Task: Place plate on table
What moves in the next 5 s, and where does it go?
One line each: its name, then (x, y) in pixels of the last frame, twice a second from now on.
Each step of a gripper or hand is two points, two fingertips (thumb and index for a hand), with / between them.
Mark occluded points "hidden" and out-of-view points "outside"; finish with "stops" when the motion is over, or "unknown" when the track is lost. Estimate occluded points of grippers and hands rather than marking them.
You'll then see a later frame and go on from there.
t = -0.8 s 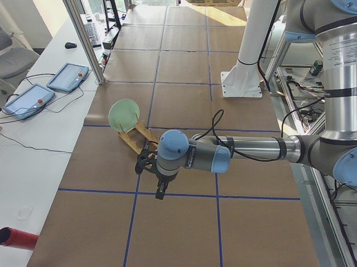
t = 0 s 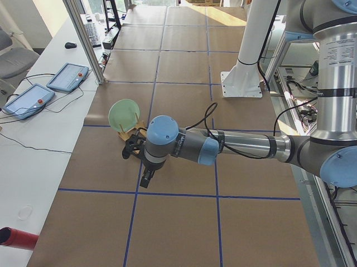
light green plate: (124, 115) (124, 115) (124, 115) (124, 115) (124, 115) (124, 115) (123, 111) (123, 103) (128, 79) (152, 81) (170, 94)
white reacher stick with green handle: hidden hidden hidden hidden hidden hidden hidden hidden (49, 12) (48, 26) (40, 39)
black robot gripper: (144, 187)/(148, 181) (135, 162)/(139, 156) (127, 137)/(130, 132) (123, 125)/(127, 121) (121, 117)/(125, 113) (119, 109)/(123, 106) (118, 103)/(121, 101) (117, 94)/(119, 92) (118, 68)/(120, 66) (142, 70)/(144, 68) (163, 85)/(163, 82)
human hand on the left: outside outside outside outside outside outside outside outside (47, 4)/(45, 7) (44, 15)/(43, 19) (34, 25)/(32, 30)

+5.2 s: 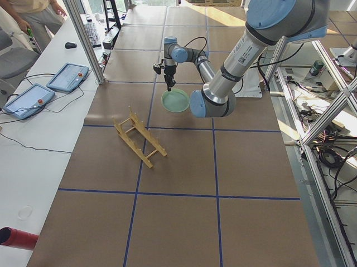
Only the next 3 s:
white reacher stick with green handle: (36, 43) (34, 38) (32, 34) (31, 29) (41, 51) (51, 72) (58, 88)
black robot gripper: (170, 91)/(169, 88) (156, 98)/(154, 95) (142, 106)/(139, 102) (128, 113)/(124, 109) (138, 149)/(134, 146) (148, 185)/(144, 182) (155, 212)/(151, 209)
human hand on the left: (29, 28)/(27, 33) (23, 20)/(21, 24) (16, 11)/(15, 15) (10, 2)/(8, 6) (23, 21)/(21, 25) (36, 40)/(34, 45) (45, 53)/(43, 59)
human hand on the right: (59, 13)/(63, 16) (58, 15)/(62, 18) (58, 17)/(62, 20) (58, 19)/(61, 22) (58, 21)/(61, 24) stops

